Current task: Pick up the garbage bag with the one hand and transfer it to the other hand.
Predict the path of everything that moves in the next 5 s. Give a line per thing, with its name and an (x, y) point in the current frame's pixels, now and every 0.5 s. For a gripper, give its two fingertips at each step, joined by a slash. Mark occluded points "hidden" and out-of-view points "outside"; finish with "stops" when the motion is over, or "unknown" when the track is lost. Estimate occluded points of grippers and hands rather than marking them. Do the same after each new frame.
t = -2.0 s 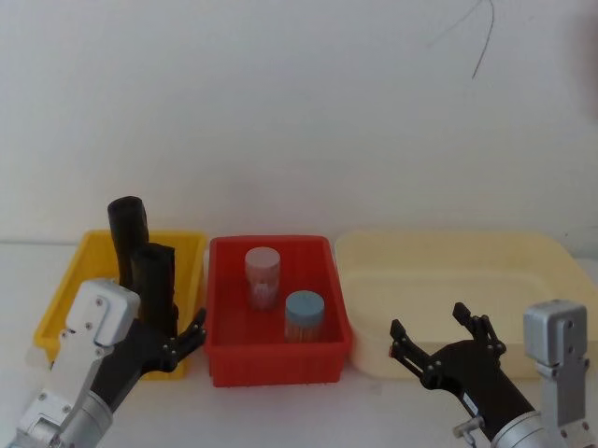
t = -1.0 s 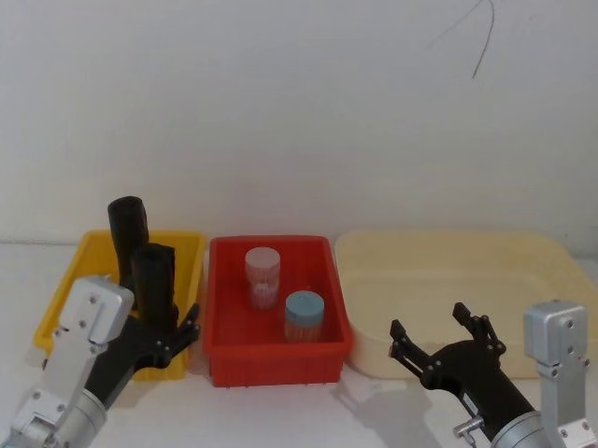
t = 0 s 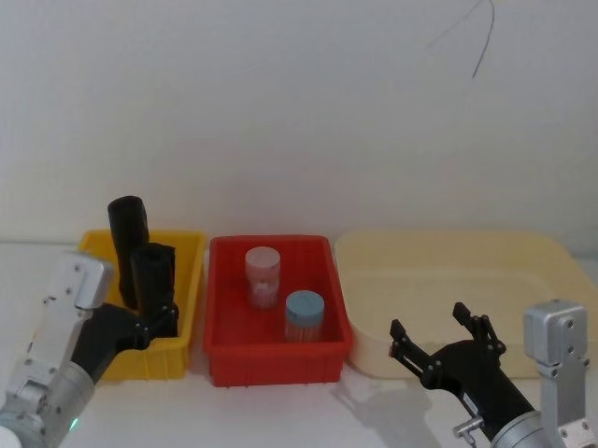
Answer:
black garbage bag roll: (155, 294) (155, 294) (155, 294) (164, 264) (174, 227) (229, 219) (294, 218) (351, 226) (372, 236) (380, 239) (382, 239)
robot's left gripper: (109, 275)/(169, 298) (121, 264)/(179, 284) (141, 261)/(182, 274) (148, 247)/(175, 255) (166, 187)/(189, 195) (227, 155)/(249, 167) (300, 161)/(319, 176) (366, 185)/(382, 201) (388, 195)/(404, 212) (395, 198)/(410, 215) (397, 199)/(412, 216)
robot's right gripper: (392, 329)/(452, 311) (392, 329)/(452, 311) (392, 329)/(452, 311) (392, 329)/(452, 311) (392, 329)/(452, 311) (392, 329)/(452, 311) (392, 329)/(452, 311) (392, 329)/(452, 311) (386, 322)/(446, 304) (358, 306)/(418, 286) (342, 291)/(400, 271)

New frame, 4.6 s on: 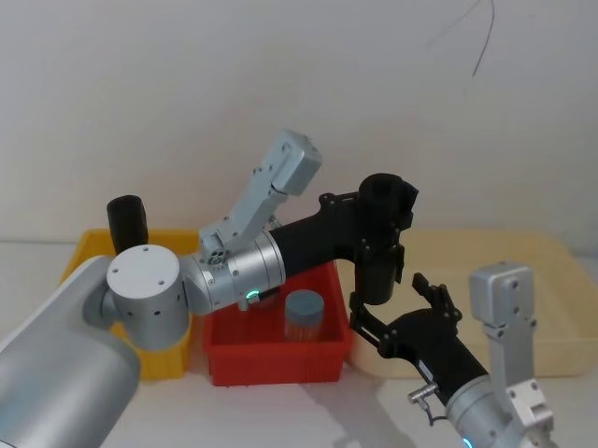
black garbage bag roll: (381, 239) (382, 239) (382, 240) (382, 241) (385, 239) (412, 245) (449, 261) (487, 277) (511, 298) (519, 304) (519, 304)
robot's left gripper: (396, 198)/(411, 215) (397, 199)/(412, 216) (398, 199)/(413, 216) (398, 199)/(413, 216) (397, 198)/(414, 217) (389, 188)/(424, 227) (386, 186)/(426, 231) (385, 186)/(425, 231) (336, 171)/(381, 212) (251, 164)/(303, 199) (182, 172)/(239, 202)
robot's right gripper: (352, 302)/(412, 283) (340, 287)/(399, 268) (336, 271)/(393, 254) (343, 266)/(380, 257) (349, 266)/(380, 259) (360, 262)/(391, 258) (408, 252)/(439, 251) (465, 245)/(508, 248) (516, 233)/(577, 239) (516, 208)/(580, 208) (460, 226)/(521, 216)

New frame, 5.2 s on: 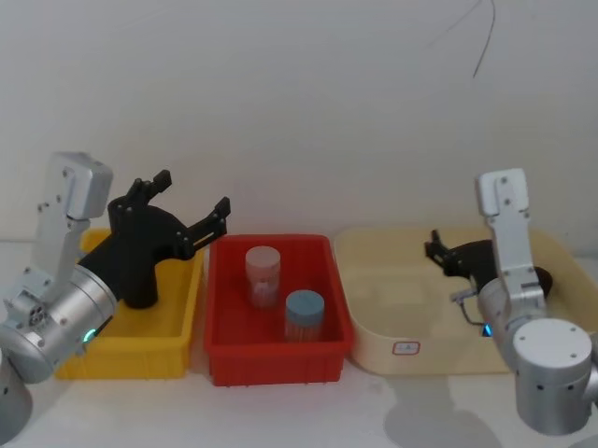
robot's left gripper: (169, 173)/(227, 202) (156, 176)/(214, 204) (152, 176)/(210, 204) stops
robot's right gripper: (433, 240)/(492, 227) (376, 270)/(432, 252) (313, 302)/(365, 281) (272, 320)/(321, 301) (269, 318)/(317, 301) (269, 315)/(317, 298) (266, 316)/(313, 298) (270, 310)/(316, 293) (275, 302)/(321, 286) (277, 295)/(323, 279) (273, 304)/(318, 287)

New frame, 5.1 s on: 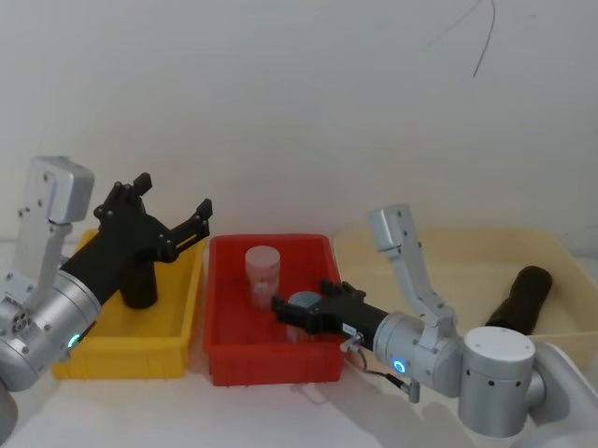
toothpick jar with blue lid: (306, 319) (306, 319) (306, 319) (306, 319) (306, 319) (305, 319) (304, 320) (303, 320) (305, 316) (308, 312) (322, 305)
robot's right gripper: (272, 306)/(318, 288) (271, 310)/(316, 293) (271, 310)/(316, 293) (274, 303)/(319, 286) (275, 298)/(320, 282) (274, 304)/(318, 288) (280, 305)/(324, 289) (277, 311)/(321, 294) (280, 315)/(312, 301) (283, 314)/(313, 302) (296, 280)/(327, 269)

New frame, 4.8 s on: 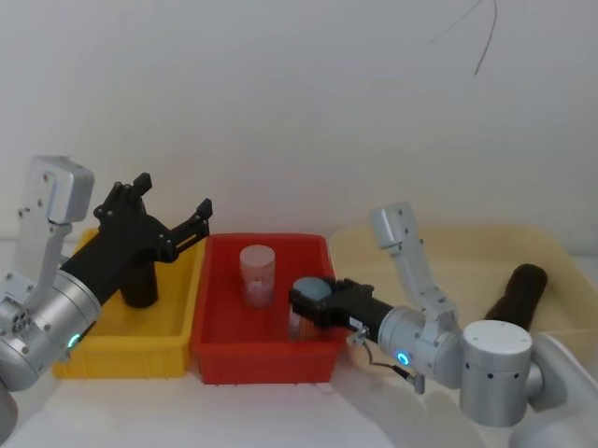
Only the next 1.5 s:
toothpick jar with blue lid: (309, 309) (342, 299) (375, 289) (407, 279)
robot's right gripper: (290, 298)/(320, 287) (314, 249)/(346, 239) (374, 206)/(408, 200) (416, 209)/(459, 204)

